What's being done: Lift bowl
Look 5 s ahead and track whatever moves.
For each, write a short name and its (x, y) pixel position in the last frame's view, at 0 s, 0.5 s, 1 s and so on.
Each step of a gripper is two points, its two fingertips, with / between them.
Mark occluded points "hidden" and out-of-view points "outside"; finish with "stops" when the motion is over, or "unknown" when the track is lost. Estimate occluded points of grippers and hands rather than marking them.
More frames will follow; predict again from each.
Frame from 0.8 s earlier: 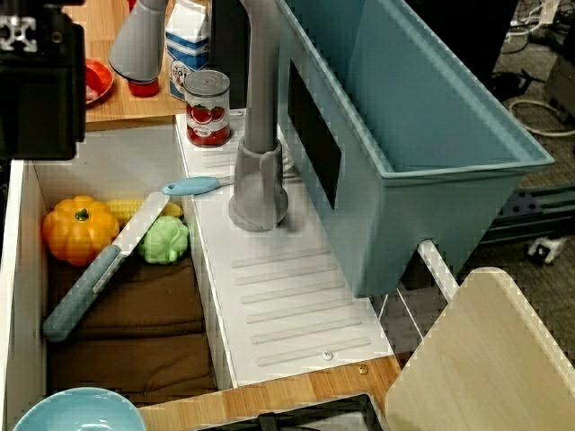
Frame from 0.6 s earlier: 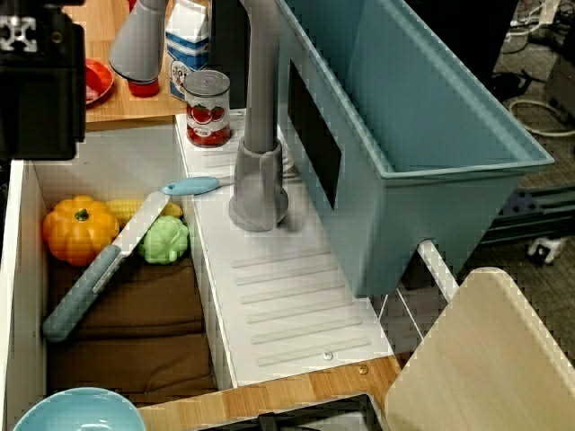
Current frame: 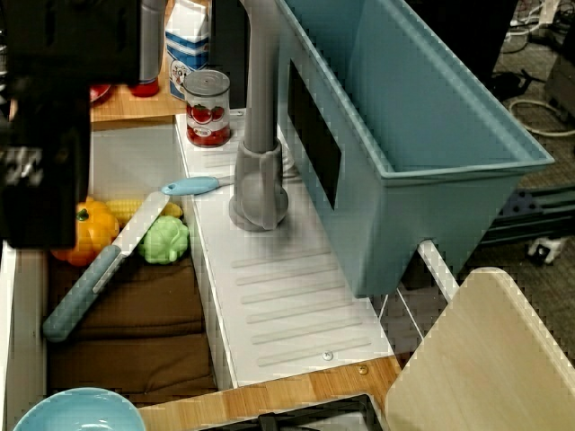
light blue bowl: (79, 429) (79, 429) (79, 429) (79, 429) (79, 429) (79, 429) (79, 429) (79, 426) (74, 420) (61, 410) (32, 379)
black robot gripper: (45, 247)/(45, 220) (17, 334)/(17, 304) (22, 352)/(20, 320) (31, 366)/(29, 331) (52, 382)/(49, 343) (64, 401)/(59, 359) (71, 419)/(66, 376) (80, 415)/(76, 383) (80, 398)/(76, 378) (61, 381)/(58, 363) (29, 340)/(26, 323)

